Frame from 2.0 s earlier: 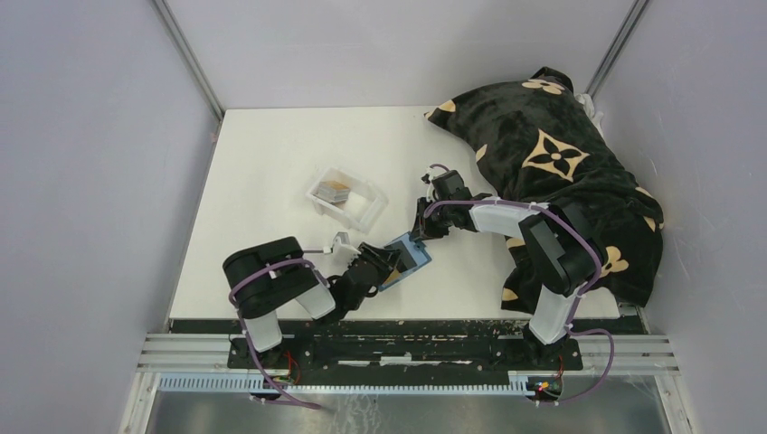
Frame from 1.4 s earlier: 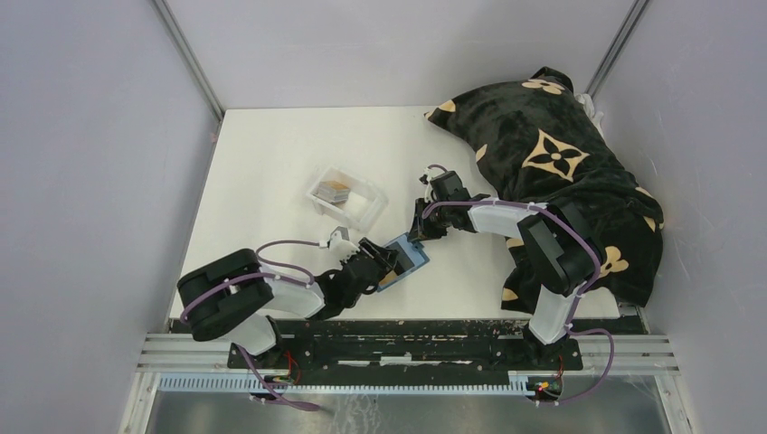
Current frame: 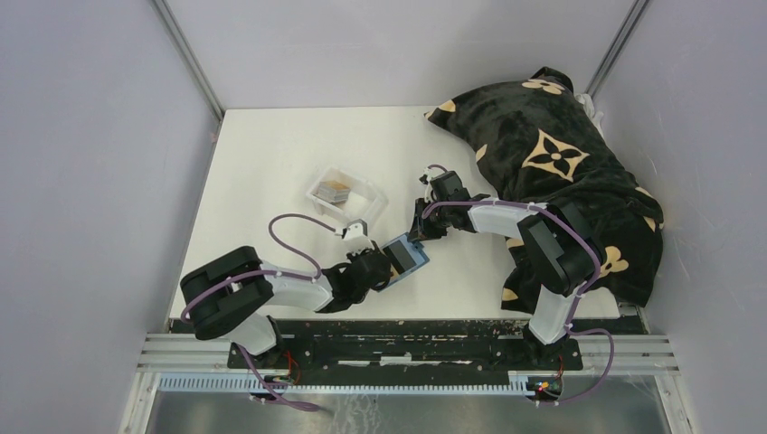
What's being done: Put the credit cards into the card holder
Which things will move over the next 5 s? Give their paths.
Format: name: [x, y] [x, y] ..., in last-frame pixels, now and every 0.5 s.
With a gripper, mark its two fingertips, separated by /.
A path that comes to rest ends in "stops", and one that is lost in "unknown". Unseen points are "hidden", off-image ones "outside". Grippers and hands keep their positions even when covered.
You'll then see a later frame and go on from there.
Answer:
robot's left gripper: [388, 259]/[388, 259] [391, 261]/[391, 261] [393, 258]/[393, 258] [394, 256]/[394, 256] [390, 248]/[392, 248] [372, 239]/[389, 236] [350, 228]/[380, 224] [327, 228]/[355, 216] [299, 238]/[314, 218] [298, 242]/[308, 221] [305, 222]/[312, 201]
robot's right gripper: [409, 239]/[412, 239] [409, 239]/[412, 239] [408, 239]/[412, 239] [408, 239]/[412, 239] [406, 238]/[415, 237] [400, 222]/[415, 215] [372, 148]/[406, 135] [350, 155]/[367, 143] [330, 168]/[342, 157] [324, 190]/[334, 180] [322, 187]/[332, 177]

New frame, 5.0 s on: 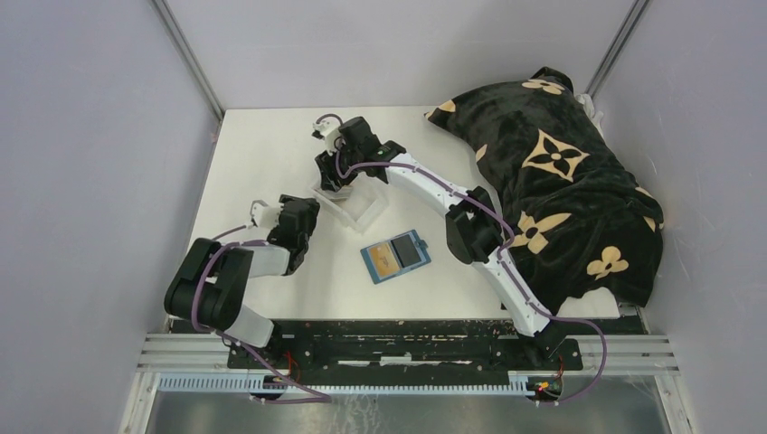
gold credit card: [337, 188] [341, 185] [344, 182] [344, 181] [345, 179] [347, 173] [366, 190] [384, 209] [393, 237] [392, 252] [389, 257]
robot's left gripper: [306, 221]/[312, 200] [311, 212]/[317, 192] [313, 211]/[319, 191] [314, 211]/[320, 191] [315, 211]/[321, 191] [311, 216]/[320, 194] [308, 208]/[319, 188] [334, 215]/[347, 206] [367, 231]/[377, 236] [376, 245]/[383, 252] [386, 249]/[387, 252]
robot's right gripper: [323, 186]/[333, 177] [331, 180]/[340, 173] [332, 178]/[339, 174] [329, 178]/[335, 173] [335, 173]/[336, 172] [345, 160]/[345, 160] [360, 159]/[360, 159] [386, 200]/[386, 200] [396, 232]/[396, 232] [392, 236]/[392, 236] [387, 241]/[387, 241]

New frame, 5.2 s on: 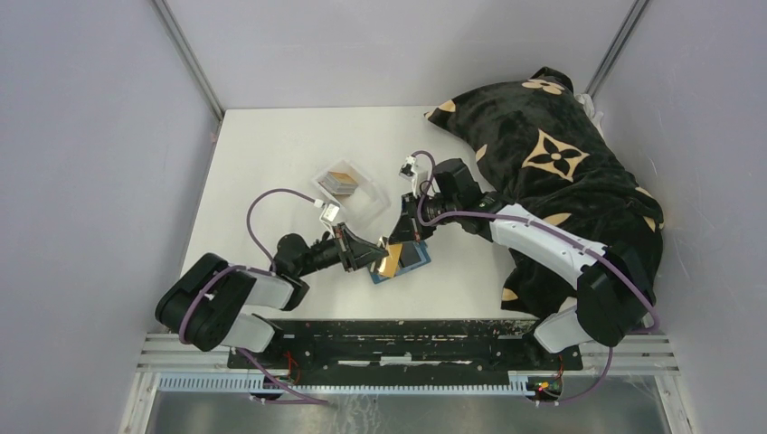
gold credit card: [389, 259] [382, 258] [367, 256] [361, 257] [362, 262] [362, 265] [363, 264] stops
robot's left gripper: [388, 252]/[388, 252] [384, 252]/[384, 252] [358, 248]/[358, 248] [360, 257]/[360, 257] stops
robot's right gripper: [389, 240]/[389, 240] [389, 237]/[393, 235] [398, 228]/[400, 228] [402, 241]/[402, 241] stops

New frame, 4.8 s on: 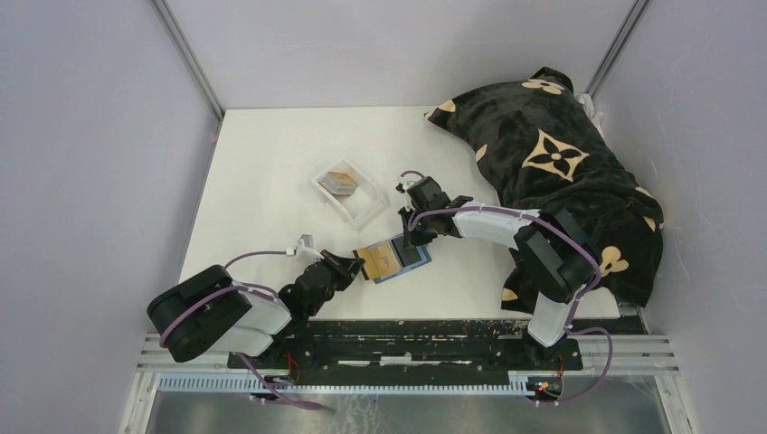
gold credit card: [368, 264] [369, 265] [370, 265] [372, 265] [376, 267] [379, 269] [382, 267] [384, 261] [394, 251] [400, 248] [403, 249]
robot's left gripper: [362, 259]/[362, 259] [363, 261]/[363, 261] [365, 260]/[365, 260] [366, 261]/[366, 261] [371, 265]/[371, 265] [373, 267]/[373, 267] [375, 264]/[375, 264] [378, 258]/[378, 258] [389, 249]/[389, 249] [395, 245]/[395, 245] [399, 245]/[399, 245]
robot's right gripper: [404, 245]/[404, 245] [404, 245]/[404, 245] [404, 245]/[404, 245] [403, 245]/[403, 245] [404, 245]/[404, 245] [404, 245]/[404, 245] [404, 245]/[404, 245] [403, 245]/[403, 245] [408, 240]/[408, 240] [421, 230]/[421, 230] [429, 227]/[429, 227]

